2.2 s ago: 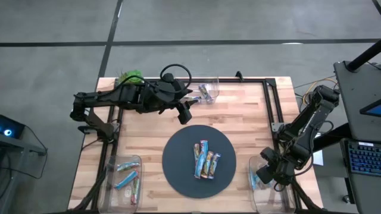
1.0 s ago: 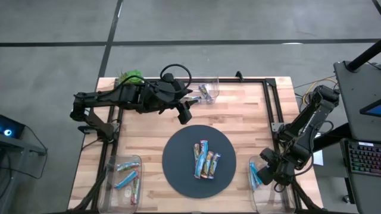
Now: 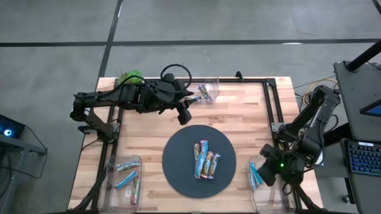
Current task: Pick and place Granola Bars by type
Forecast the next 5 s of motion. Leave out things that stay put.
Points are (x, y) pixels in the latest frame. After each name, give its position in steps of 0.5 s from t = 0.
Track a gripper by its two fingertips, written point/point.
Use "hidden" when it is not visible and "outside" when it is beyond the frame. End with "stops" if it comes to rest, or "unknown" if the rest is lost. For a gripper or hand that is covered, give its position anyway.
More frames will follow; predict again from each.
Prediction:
robot's left gripper: (193, 93)/(195, 98) (196, 102)/(196, 102) (191, 111)/(191, 111) (181, 115)/(181, 115) (174, 117)/(174, 117) (174, 117)/(174, 119) (174, 116)/(174, 120) (171, 117)/(171, 121) (157, 120)/(155, 124) (147, 119)/(146, 123) (147, 119)/(145, 123)
robot's right gripper: (258, 173)/(258, 173) (250, 162)/(250, 162) (243, 153)/(243, 153) (237, 151)/(237, 151) (233, 144)/(233, 144) (232, 141)/(232, 141) (231, 143)/(231, 143) (223, 153)/(223, 153) (211, 150)/(211, 150) (205, 164)/(205, 164) (210, 165)/(210, 165)

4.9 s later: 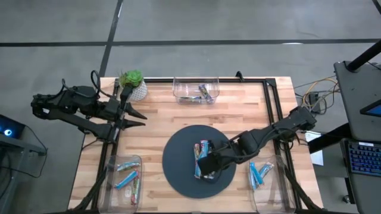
robot's right gripper: (208, 165)/(208, 165) (217, 162)/(219, 162) (214, 163)/(223, 164) (209, 166)/(218, 167) (211, 159)/(220, 161) (213, 156)/(222, 158) (214, 157)/(223, 159) (213, 158)/(222, 160) (217, 162)/(226, 164) (215, 163)/(224, 167) (215, 164)/(224, 167)

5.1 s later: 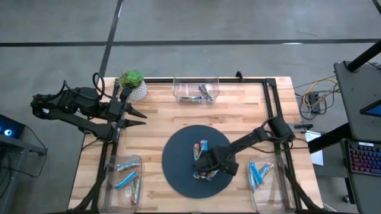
silver and purple granola bar: (215, 169) (214, 170) (213, 169) (212, 167) (210, 164) (209, 140) (207, 113) (209, 93) (211, 82) (211, 78) (208, 81)
robot's right gripper: (215, 164)/(223, 168) (214, 165)/(220, 168) (217, 165)/(218, 166) (221, 162)/(222, 163) (210, 156)/(211, 156) (209, 138)/(210, 137) (205, 107)/(206, 107) (208, 87)/(210, 87) (211, 76)/(213, 75) (209, 72)/(211, 72) (207, 75)/(209, 75)

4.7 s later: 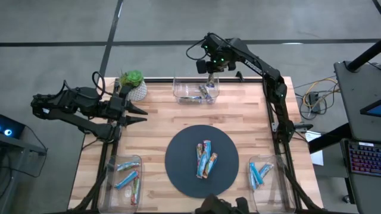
silver and purple granola bar: (211, 78) (208, 84) (206, 89) (204, 90) (204, 89) (203, 89) (200, 90) (197, 90) stops
robot's right gripper: (209, 72)/(211, 72) (207, 78)/(208, 78) (205, 83)/(206, 83) (203, 83)/(205, 83) (202, 82)/(204, 82) (202, 82)/(203, 81) (201, 83)/(203, 83) (199, 83)/(204, 83) (197, 84)/(198, 84) (193, 85)/(193, 85) (191, 85)/(191, 85)

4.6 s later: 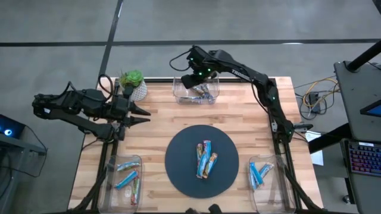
robot's left gripper: (151, 115)/(150, 119) (151, 116)/(150, 120) (151, 108)/(151, 112) (152, 108)/(152, 112) (152, 108)/(152, 112) (157, 111)/(157, 114) (167, 115)/(168, 118) (177, 128)/(177, 132) (183, 125)/(183, 133) (191, 126)/(190, 138) (194, 129)/(192, 140)
robot's right gripper: (192, 85)/(192, 85) (191, 86)/(191, 86) (192, 92)/(192, 92) (201, 97)/(201, 97) (209, 101)/(209, 101) (217, 118)/(217, 118) (217, 129)/(217, 128) (220, 130)/(219, 130) (227, 126)/(226, 126) (234, 125)/(233, 124) (237, 122)/(237, 121)

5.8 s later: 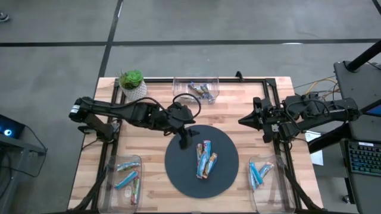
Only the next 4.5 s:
robot's left gripper: (195, 123)/(198, 132) (193, 125)/(198, 132) (187, 129)/(194, 133) (194, 129)/(201, 130) (203, 137)/(211, 139) (197, 151)/(206, 152) (192, 149)/(201, 149) (195, 146)/(203, 146) (195, 149)/(203, 149) (185, 150)/(193, 153)

